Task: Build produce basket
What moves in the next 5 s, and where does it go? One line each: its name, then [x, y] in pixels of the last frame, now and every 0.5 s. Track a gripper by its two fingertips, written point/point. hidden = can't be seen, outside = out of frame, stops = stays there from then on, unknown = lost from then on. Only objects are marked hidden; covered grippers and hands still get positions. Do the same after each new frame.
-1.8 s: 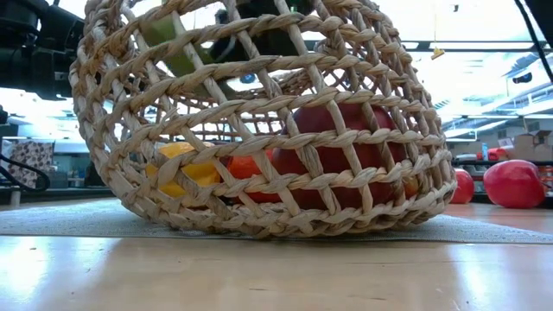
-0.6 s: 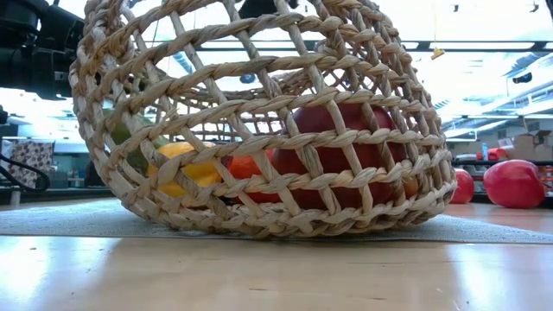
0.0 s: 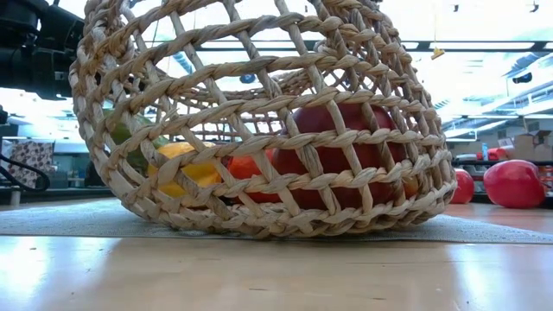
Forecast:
small red apple: [456, 187] [456, 187] [456, 187] [456, 187] [456, 187] [456, 187] [456, 187] [456, 186] [444, 176] [392, 127] [340, 79]
robot's right gripper: [321, 53]/[337, 49] [361, 116]/[377, 110] [396, 153]/[415, 147] [421, 170]/[443, 162] [428, 171]/[453, 161] [432, 178]/[458, 169] [434, 184]/[460, 176] [431, 186]/[458, 177] [431, 186]/[457, 178] [414, 178]/[437, 174] [340, 118]/[361, 126]

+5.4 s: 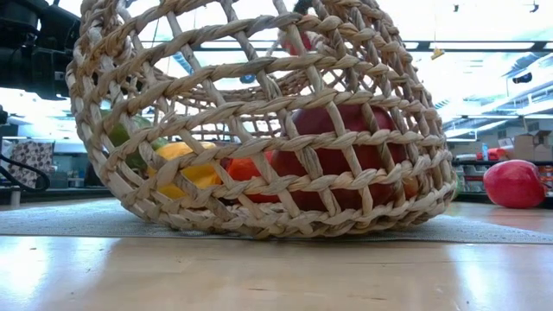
small red apple: [299, 40] hidden hidden hidden [223, 0] hidden hidden hidden [223, 21] [219, 57] [214, 102]
robot's right gripper: [286, 21]/[303, 43] outside outside outside outside outside outside outside outside/[234, 26] [186, 76]/[217, 101] [192, 115]/[218, 133]

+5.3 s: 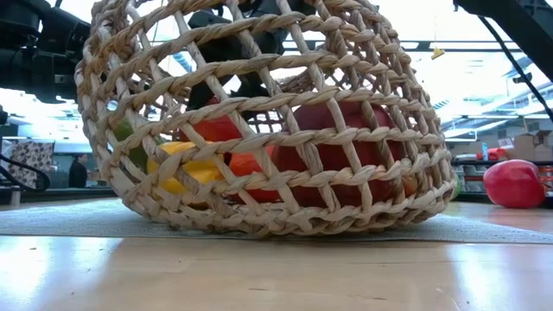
small red apple: [211, 129] [207, 144] stops
robot's right gripper: [193, 118]/[221, 138] [213, 34]/[239, 65] outside outside outside outside outside outside outside outside outside

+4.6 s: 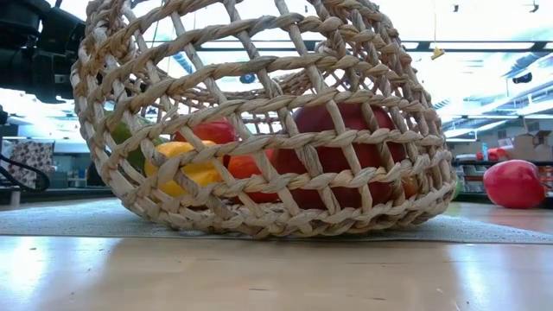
robot's right gripper: outside outside outside outside outside outside outside outside outside outside outside/[193, 33]

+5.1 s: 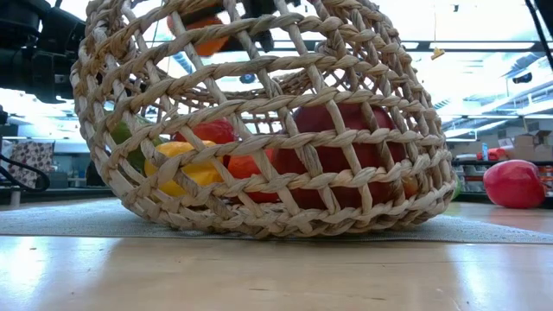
small red apple: [206, 147] [207, 163] stops
orange: [199, 27] [204, 98] [202, 88] [201, 96] [188, 117] stops
robot's right gripper: [177, 25]/[201, 52] [188, 109]/[210, 122] [184, 98]/[202, 119] [189, 103]/[208, 124] [183, 59]/[206, 95] outside/[273, 7] [361, 35]/[378, 47] [427, 115]/[448, 111] [477, 148]/[504, 132] [497, 165]/[516, 149] [507, 186]/[522, 168]

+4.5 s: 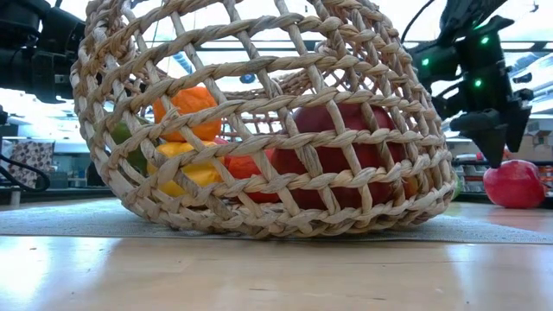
red pomegranate: [514, 184] [515, 184] [509, 183] [493, 172] [431, 117] [389, 30] hidden hidden hidden hidden hidden
robot's right gripper: [497, 165]/[516, 149] [507, 186]/[522, 168] [496, 188]/[507, 168] [497, 178]/[503, 161] [425, 117]/[439, 115] [383, 32]/[394, 43] outside outside outside outside outside

